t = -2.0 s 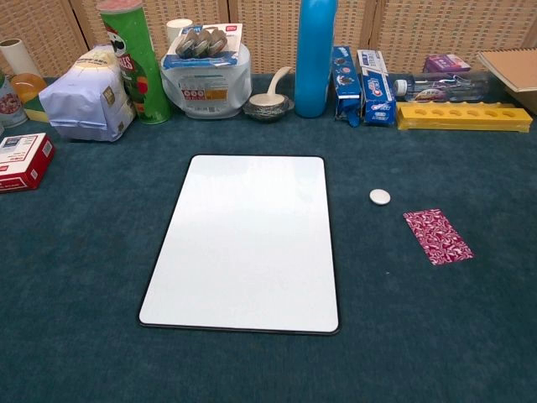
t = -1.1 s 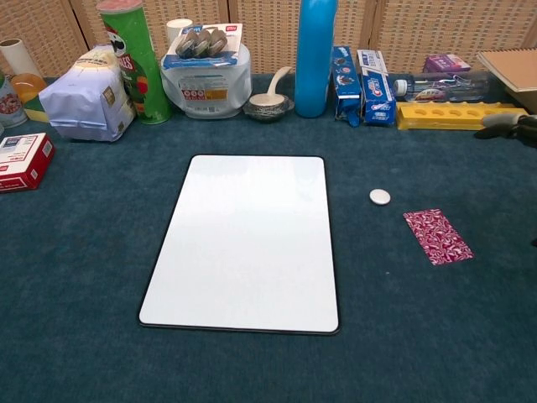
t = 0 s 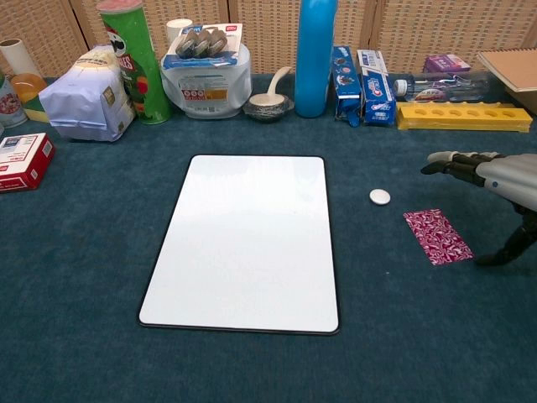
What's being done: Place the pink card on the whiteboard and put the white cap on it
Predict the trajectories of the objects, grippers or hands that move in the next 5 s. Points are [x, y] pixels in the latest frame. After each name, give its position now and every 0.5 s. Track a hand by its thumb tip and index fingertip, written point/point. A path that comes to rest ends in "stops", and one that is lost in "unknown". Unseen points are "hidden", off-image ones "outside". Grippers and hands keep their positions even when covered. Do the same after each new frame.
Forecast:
pink patterned card: [437, 237] [437, 237] [437, 237] [437, 237] [437, 237] [438, 238] [439, 240] [430, 240] [380, 224] [311, 213] [269, 216]
robot hand: [477, 261]/[422, 171] [469, 264]/[416, 175] [461, 264]/[406, 181] [456, 266]/[405, 197] [453, 266]/[408, 206] [453, 267]/[412, 211] [455, 267]/[414, 213] [449, 261]/[411, 213] [400, 246]/[361, 198] [328, 235]/[295, 189] [294, 228]/[267, 185]

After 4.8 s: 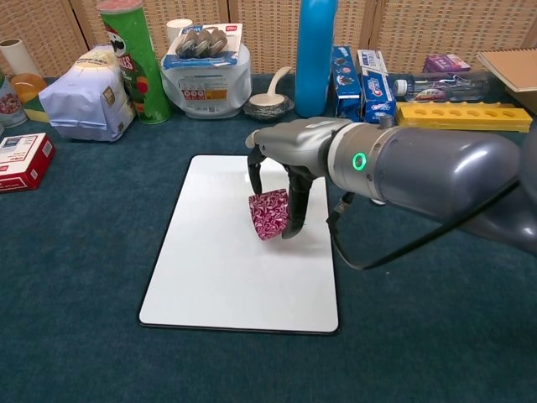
white round cap: [379, 196] [379, 196] [379, 196] [379, 196] [379, 196] [379, 196] [379, 196] [380, 197] [381, 197] [359, 195] [323, 196]
robot hand: [284, 235]/[258, 194] [309, 218]/[280, 173] [348, 205]/[319, 160] [413, 206]/[389, 172] [397, 209]/[377, 180] [388, 212]/[371, 184] [385, 213]/[371, 187] [383, 211]/[374, 190] [381, 210]/[374, 190] [359, 207]/[352, 188] [322, 208]/[316, 189]

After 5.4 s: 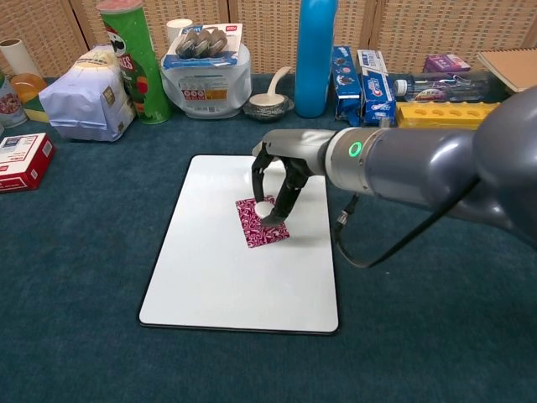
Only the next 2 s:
white round cap: [264, 210] [253, 216] [250, 222] stops
robot hand: [263, 222]/[259, 201] [252, 227]/[246, 202] [258, 220]/[241, 177] [321, 173]/[290, 115] [427, 151]/[380, 59]

